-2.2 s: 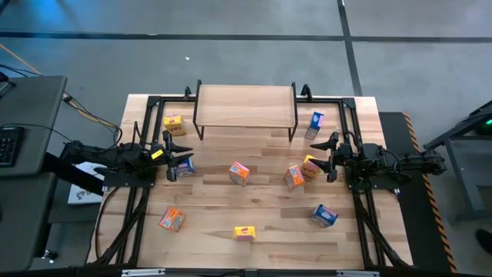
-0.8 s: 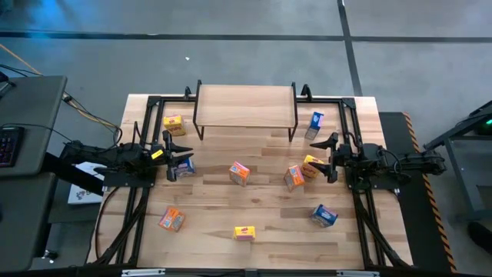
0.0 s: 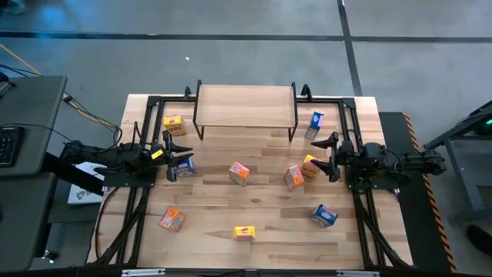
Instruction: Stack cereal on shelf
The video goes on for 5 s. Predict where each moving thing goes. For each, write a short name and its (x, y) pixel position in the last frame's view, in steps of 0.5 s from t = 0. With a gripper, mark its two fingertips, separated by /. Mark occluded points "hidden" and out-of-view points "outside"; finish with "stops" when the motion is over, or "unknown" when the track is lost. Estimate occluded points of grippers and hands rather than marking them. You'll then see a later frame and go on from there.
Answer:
robot's right gripper: (310, 160)/(310, 144) (320, 145)/(321, 131) (324, 132)/(329, 122) (317, 148)/(326, 137) (315, 162)/(325, 150) (314, 167)/(324, 155) (313, 171)/(323, 158) stops

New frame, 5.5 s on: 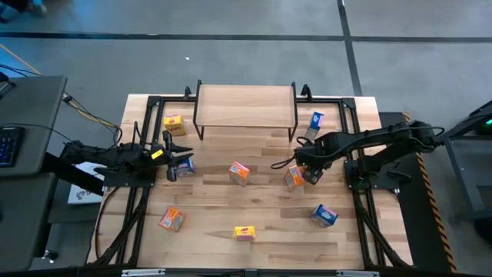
yellow Corn Pops cereal box: (311, 167) (312, 167) (312, 167) (318, 165) (323, 163) stops
robot's right gripper: (314, 170)/(320, 163) (317, 171)/(322, 163) (316, 171)/(322, 163) (314, 161)/(320, 154) (314, 160)/(319, 155) (315, 161)/(321, 153) (317, 163)/(324, 153) (321, 161)/(329, 150) (321, 160)/(328, 149) (327, 156)/(334, 145) (324, 164)/(332, 151)

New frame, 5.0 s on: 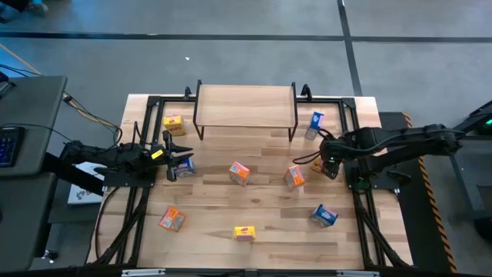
yellow Corn Pops cereal box: (322, 165) (322, 165) (321, 165) (322, 165) (322, 161) (317, 147) (305, 125) (290, 100) (282, 91) stops
robot's right gripper: (324, 164)/(332, 151) (322, 169)/(331, 156) (323, 166)/(329, 158) (324, 165)/(328, 159) (323, 162)/(327, 157) (323, 146)/(327, 141) (308, 126)/(311, 119) (293, 100)/(294, 93) (286, 93)/(287, 86) stops

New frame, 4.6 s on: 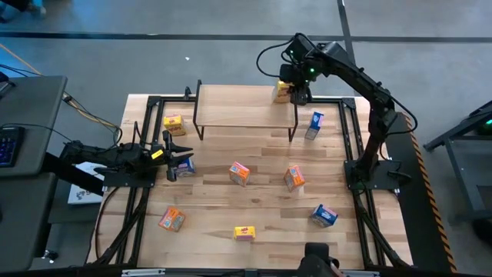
robot's right gripper: (288, 93)/(288, 87) (288, 94)/(289, 87) (288, 94)/(289, 87) (287, 92)/(288, 83) (286, 88)/(288, 78) (290, 81)/(292, 70) (290, 99)/(292, 89) (293, 124)/(296, 114) (293, 152)/(294, 141) (299, 164)/(300, 154) (302, 167)/(303, 157)

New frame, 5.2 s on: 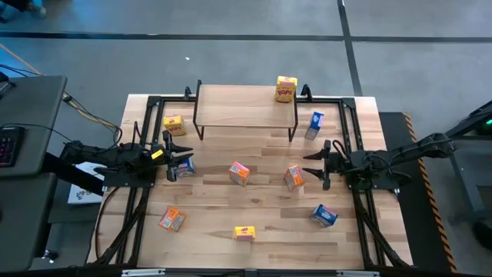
robot's left gripper: (193, 150)/(194, 154) (193, 150)/(194, 154) (192, 148)/(193, 151) (192, 146)/(192, 149) (184, 138)/(185, 142) (181, 127)/(182, 130) (184, 137)/(186, 140) (185, 148)/(187, 151) (180, 153)/(186, 161) (177, 157)/(184, 169) (178, 158)/(184, 170)

